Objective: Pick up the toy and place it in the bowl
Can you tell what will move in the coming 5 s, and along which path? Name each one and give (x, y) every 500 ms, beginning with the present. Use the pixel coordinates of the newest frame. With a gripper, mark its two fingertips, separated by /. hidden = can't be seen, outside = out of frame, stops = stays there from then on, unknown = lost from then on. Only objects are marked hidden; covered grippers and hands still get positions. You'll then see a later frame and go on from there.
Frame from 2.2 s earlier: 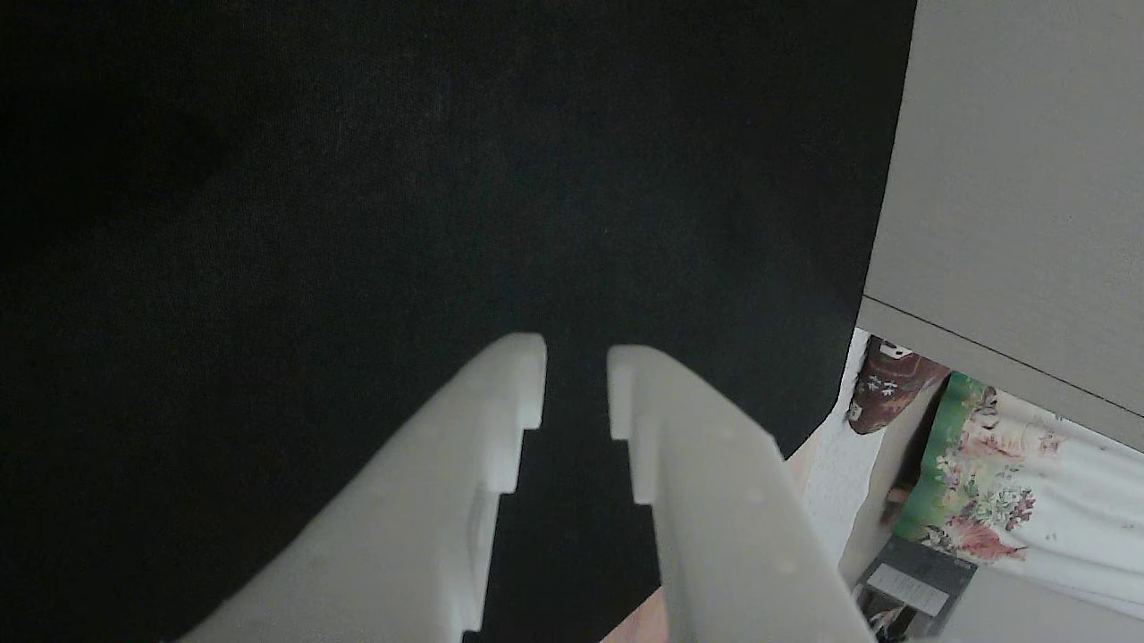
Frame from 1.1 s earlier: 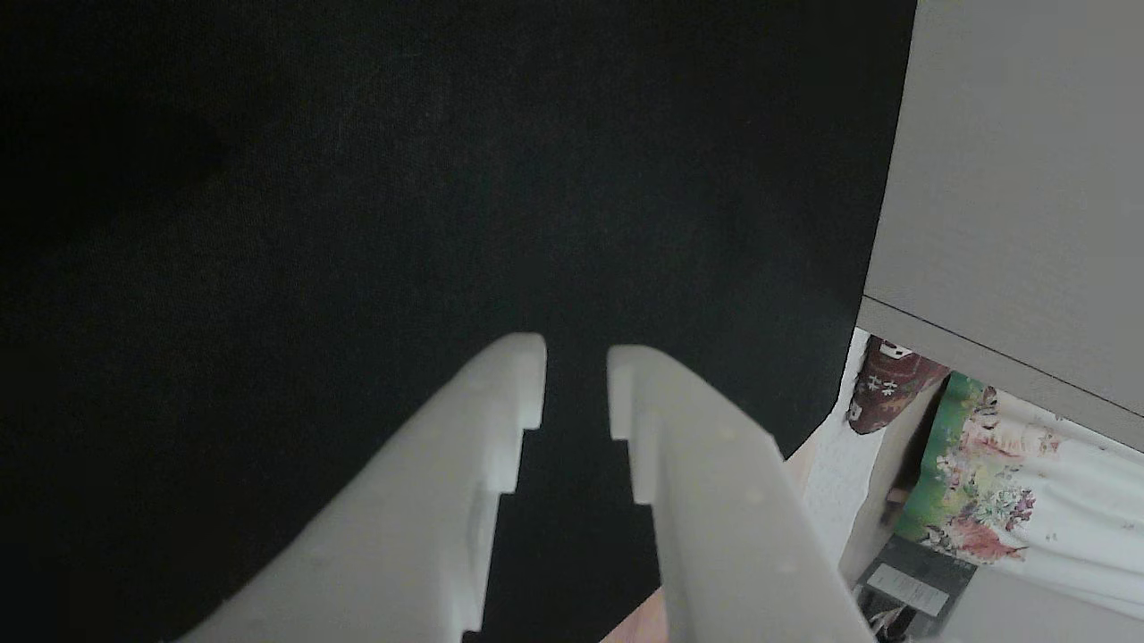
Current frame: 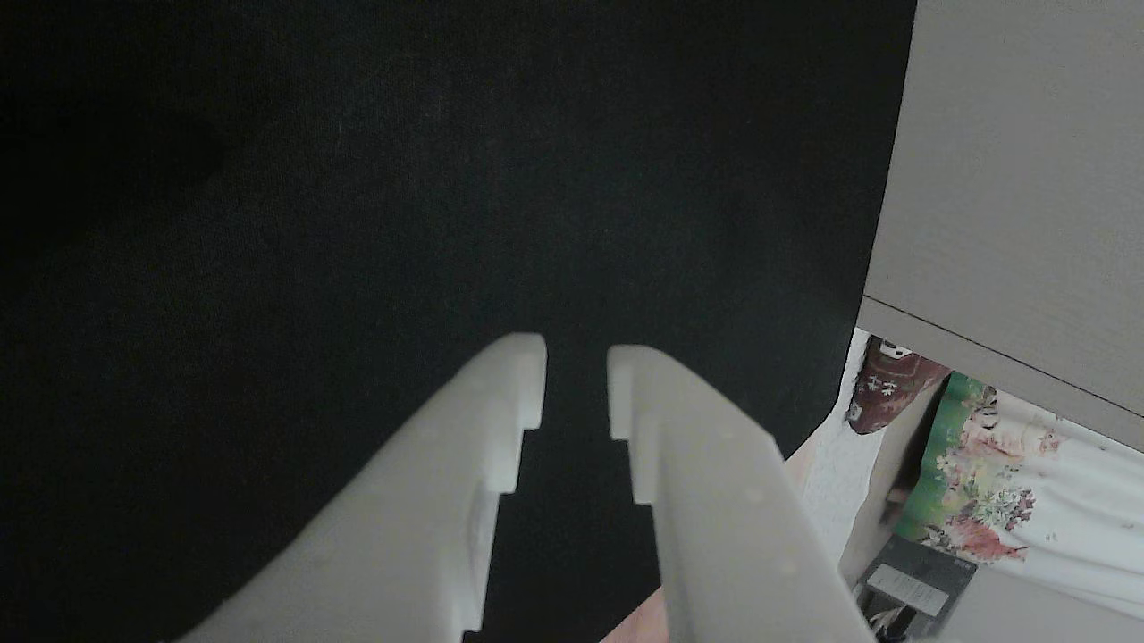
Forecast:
red toy meat block: hidden hidden hidden hidden hidden hidden (572, 138) (483, 270) (511, 241) (520, 209) (528, 199)

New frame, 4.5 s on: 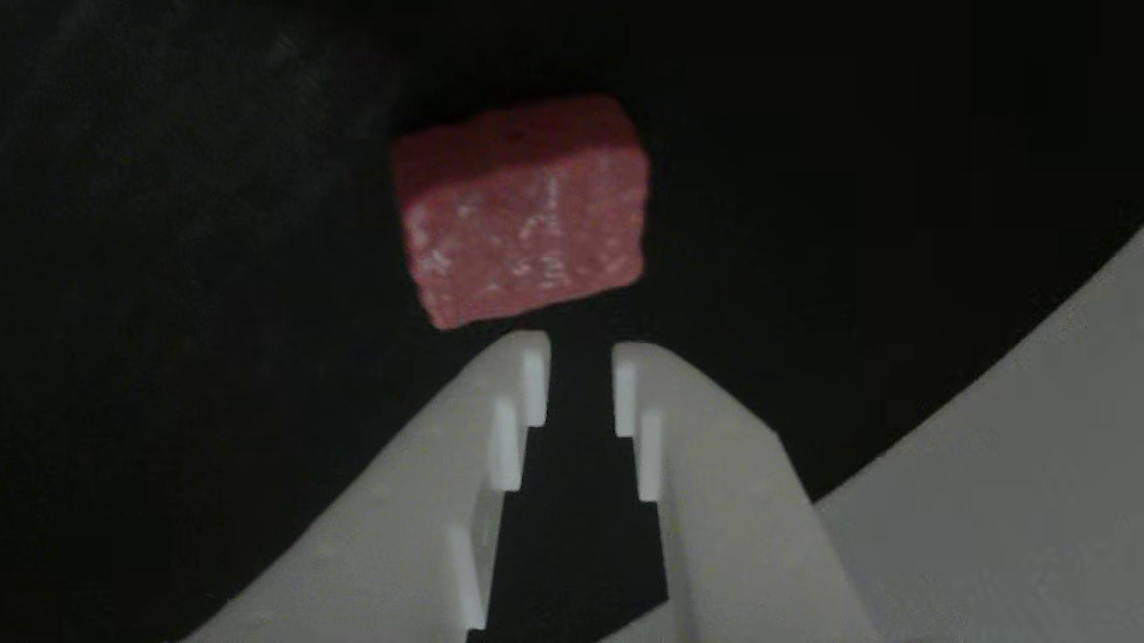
red toy meat block: (520, 209) (528, 199) (536, 190) (650, 218) (735, 249) (774, 280) (780, 347) (752, 365) (721, 367) (696, 367) (693, 364)
white robot gripper: (538, 334)/(624, 345) (538, 334)/(624, 345) (538, 334)/(624, 345) (538, 334)/(888, 371) (538, 334)/(1093, 395) (538, 334)/(1093, 395) (538, 334)/(1092, 395) (536, 333)/(1022, 382) (533, 333)/(934, 366) (530, 332)/(862, 354) (526, 331)/(858, 355)

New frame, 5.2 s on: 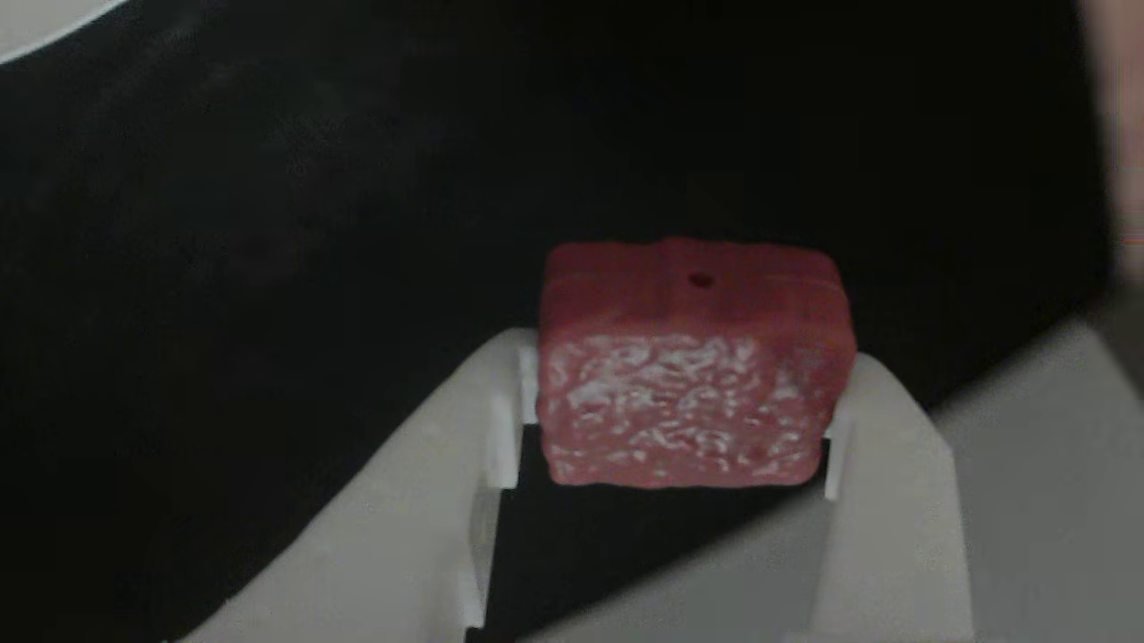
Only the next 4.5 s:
red toy meat block: (693, 363) (690, 363) (690, 363) (647, 228) (576, 4) hidden hidden hidden hidden hidden
white robot gripper: (526, 330)/(858, 355) (524, 330)/(854, 355) (524, 332)/(854, 355) (526, 334)/(798, 351) (531, 336)/(704, 343) (533, 334)/(626, 347) stops

